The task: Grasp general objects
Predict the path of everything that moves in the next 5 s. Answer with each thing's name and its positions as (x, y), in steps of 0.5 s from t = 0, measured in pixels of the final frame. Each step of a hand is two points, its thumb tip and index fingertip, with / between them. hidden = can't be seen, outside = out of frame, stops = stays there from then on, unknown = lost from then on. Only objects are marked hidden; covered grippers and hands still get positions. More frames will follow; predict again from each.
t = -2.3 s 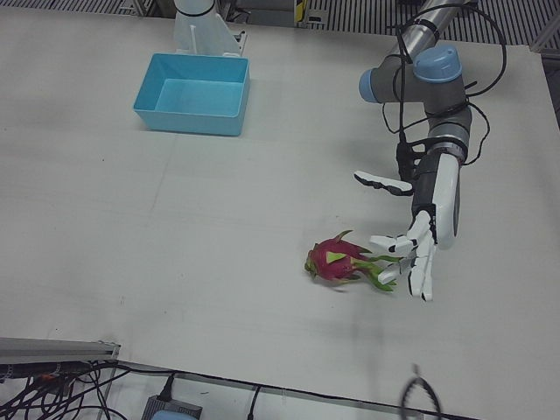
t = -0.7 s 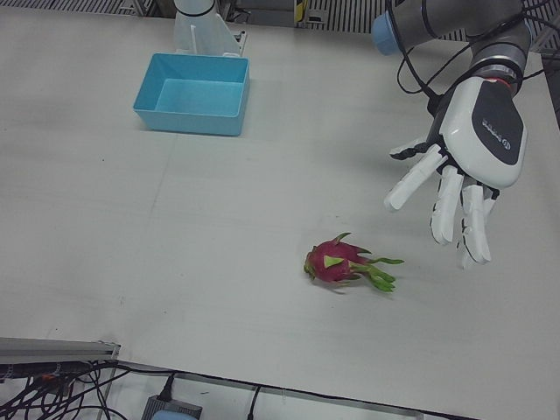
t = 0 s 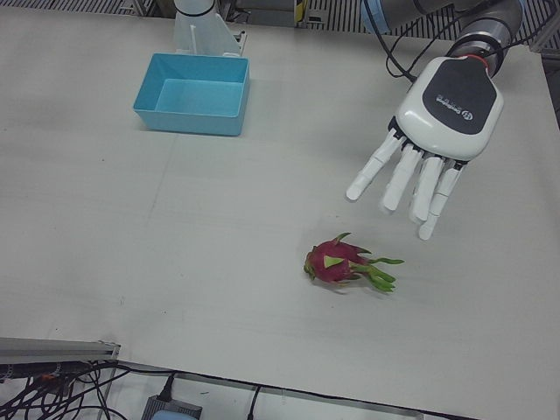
five-fingered robot hand: (405, 147)/(349, 197) (345, 190)/(294, 234) (323, 216)/(274, 257) (330, 229)/(282, 270) (333, 236)/(290, 278) (333, 240)/(298, 285) (335, 243)/(310, 283) (338, 243)/(320, 277) (338, 244)/(315, 285) (338, 244)/(310, 292) (338, 244)/(306, 299)

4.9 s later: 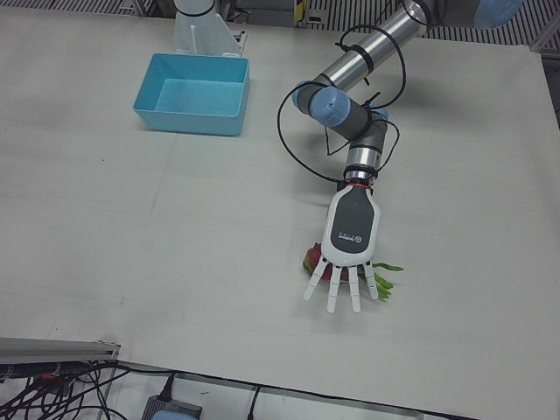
pink dragon fruit with green leaves: (344, 266) (344, 266) (344, 266) (343, 267) (342, 268) (342, 268) (336, 264) (326, 256) (315, 248) (294, 240) (272, 232)
five-fingered robot hand: (338, 244)/(306, 298) (339, 245)/(307, 299) (339, 246)/(308, 301) (338, 248)/(314, 306) (337, 249)/(319, 308) (336, 250)/(320, 296) (330, 244)/(314, 287) (318, 233)/(302, 279) (307, 222)/(289, 271) (287, 210)/(268, 262) (266, 198)/(245, 252)

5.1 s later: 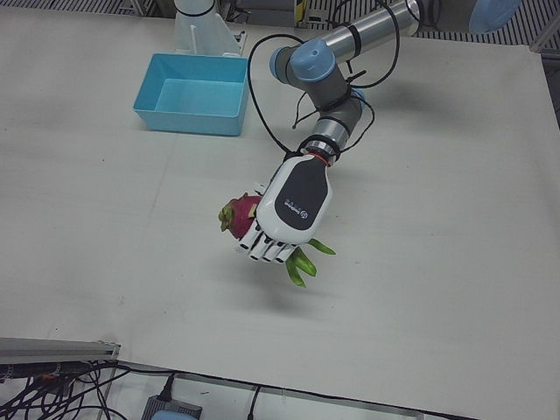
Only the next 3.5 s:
pink dragon fruit with green leaves: (266, 230) (234, 192) (202, 153) (173, 116) (165, 89) (164, 75) (172, 72) (187, 78)
five-fingered robot hand: (260, 195)/(239, 249) (241, 158)/(203, 205) (223, 121)/(168, 160) (206, 86)/(136, 117) (200, 67)/(131, 87) (199, 57)/(132, 72) (193, 54)/(127, 62) (184, 57)/(118, 58)

